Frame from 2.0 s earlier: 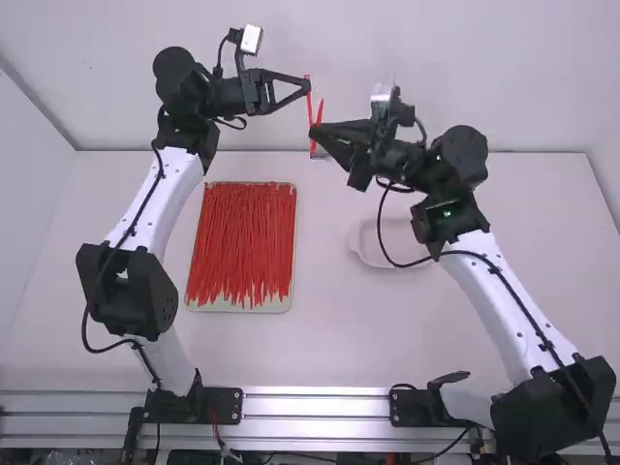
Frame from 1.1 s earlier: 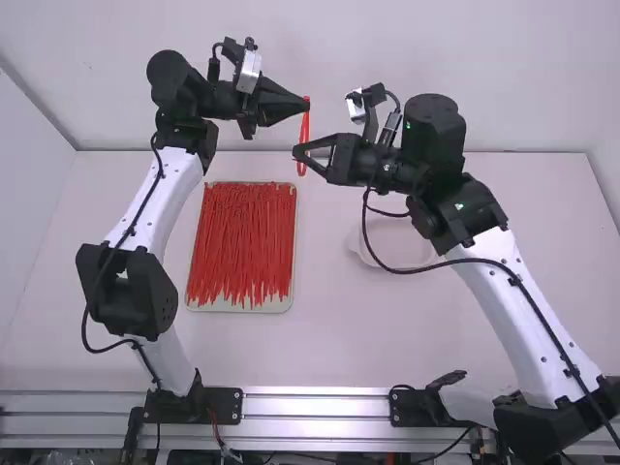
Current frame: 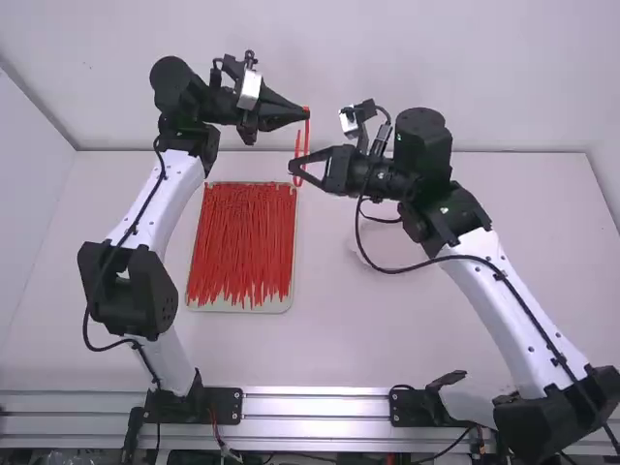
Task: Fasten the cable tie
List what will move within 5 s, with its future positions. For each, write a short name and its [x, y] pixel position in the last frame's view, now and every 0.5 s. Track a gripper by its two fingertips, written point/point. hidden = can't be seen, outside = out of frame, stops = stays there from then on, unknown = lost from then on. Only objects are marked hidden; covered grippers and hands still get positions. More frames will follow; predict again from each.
red cable tie: [302, 148] [304, 148] [307, 148] [308, 146] [314, 146] [313, 146] [312, 144] [312, 144] [314, 144] [317, 144] [321, 143]
robot's left gripper: [308, 113]/[308, 113] [311, 114]/[311, 114] [313, 116]/[313, 116] [313, 116]/[313, 116] [322, 120]/[322, 120] [319, 118]/[319, 118] [317, 117]/[317, 117] [318, 118]/[318, 118] [319, 118]/[319, 118] [319, 118]/[319, 118] [324, 121]/[324, 121]
robot's right gripper: [292, 165]/[292, 165] [295, 165]/[295, 165] [299, 161]/[299, 161] [299, 156]/[299, 156] [305, 152]/[305, 152] [305, 152]/[305, 152] [305, 152]/[305, 152] [305, 152]/[305, 152] [306, 151]/[306, 151] [309, 149]/[309, 149] [314, 142]/[314, 142]

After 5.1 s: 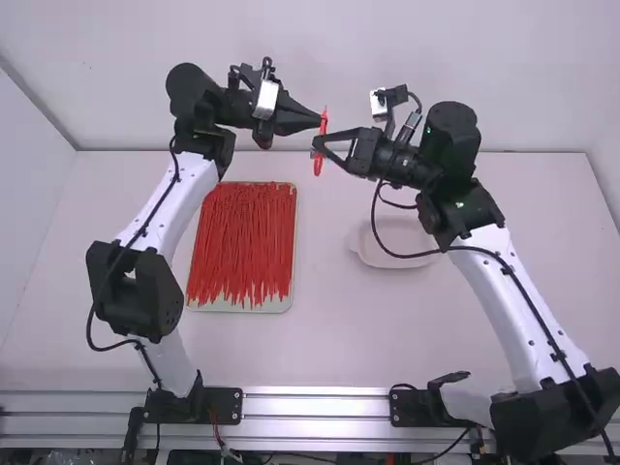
red cable tie: [322, 143] [325, 140] [329, 137] [331, 138] [332, 142] [330, 147] [336, 154] [340, 158] [341, 158] [344, 158] [352, 157]
robot's left gripper: [326, 122]/[326, 122] [328, 121]/[328, 121] [333, 122]/[333, 122] [336, 125]/[336, 125] [336, 129]/[336, 129] [335, 133]/[335, 133] [342, 139]/[342, 139] [346, 144]/[346, 144] [347, 144]/[347, 144] [350, 144]/[350, 144] [359, 149]/[359, 149]
robot's right gripper: [316, 141]/[316, 141] [322, 136]/[322, 136] [326, 133]/[326, 133] [330, 131]/[330, 131] [333, 136]/[334, 138] [338, 131]/[342, 136] [342, 125]/[346, 131] [348, 125]/[348, 125] [348, 120]/[348, 120] [350, 118]/[350, 118] [362, 112]/[362, 112]

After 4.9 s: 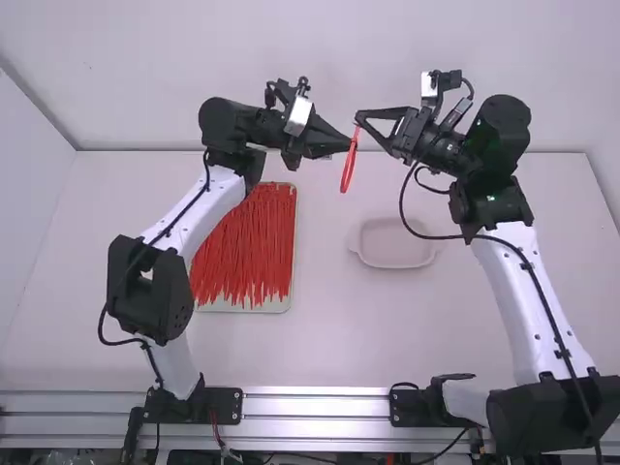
red cable tie: [351, 158] [358, 153] [365, 148] [379, 137] [381, 140] [364, 138] [344, 112] [339, 95] [336, 81] [358, 111] [381, 140]
robot's left gripper: [357, 147]/[357, 147] [360, 155]/[360, 155] [360, 170]/[360, 170] [362, 173]/[362, 173] [362, 178]/[362, 178] [352, 173]/[352, 173] [331, 143]/[331, 143] [327, 130]/[327, 130] [327, 129]/[327, 129] [328, 96]/[325, 137] [319, 132]/[321, 148]
robot's right gripper: [360, 114]/[360, 114] [374, 97]/[374, 97] [389, 85]/[389, 85] [416, 71]/[416, 71] [423, 61]/[422, 65] [405, 70]/[403, 94] [352, 97]/[354, 112] [327, 107]/[330, 113] [328, 110]/[328, 110] [341, 118]/[341, 118] [371, 153]/[371, 153]

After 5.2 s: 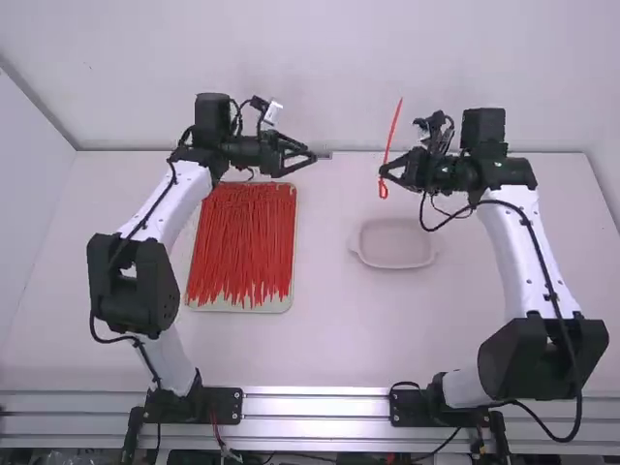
red cable tie: [389, 152] [389, 190] [404, 225] [407, 231] [405, 234] [403, 237] stops
robot's left gripper: [308, 148]/[316, 158] [292, 180]/[310, 188] [285, 190]/[306, 198] [285, 190]/[307, 199] [282, 188]/[305, 197] [258, 181]/[289, 192] [226, 175]/[256, 179] [204, 173]/[227, 176] [182, 183]/[191, 183] [190, 228]/[190, 228] [195, 254]/[195, 254]
robot's right gripper: [381, 171]/[381, 171] [384, 207]/[384, 207] [396, 239]/[396, 239] [398, 236]/[407, 238] [386, 247]/[421, 257] [393, 233]/[432, 243] [427, 228]/[462, 236] [437, 237]/[459, 237] [438, 266]/[445, 266] [442, 269]/[442, 269] [446, 265]/[446, 265]

